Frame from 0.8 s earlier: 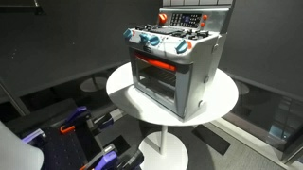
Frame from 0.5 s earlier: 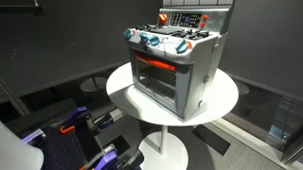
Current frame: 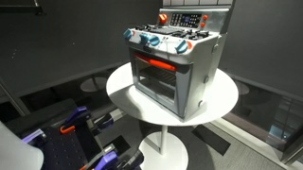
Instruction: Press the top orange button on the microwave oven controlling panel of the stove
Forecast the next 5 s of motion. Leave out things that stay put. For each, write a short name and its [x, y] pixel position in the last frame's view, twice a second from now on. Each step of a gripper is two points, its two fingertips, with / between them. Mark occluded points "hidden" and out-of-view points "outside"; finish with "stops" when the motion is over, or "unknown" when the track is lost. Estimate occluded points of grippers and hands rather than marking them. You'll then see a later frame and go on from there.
black robot gripper: outside outside outside outside outside outside outside [190, 6]/[213, 4] [197, 13]/[219, 12] [201, 16]/[224, 15] [203, 17]/[225, 15]

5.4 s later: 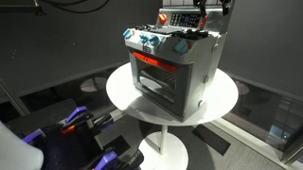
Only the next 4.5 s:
black robot gripper: [203, 17]/[225, 16] [202, 18]/[223, 16] [202, 19]/[223, 17] [202, 19]/[223, 18] [202, 19]/[224, 19] [201, 19]/[222, 18] [186, 18]/[206, 17] [171, 16]/[188, 15] [154, 13]/[169, 13] [147, 12]/[162, 12]

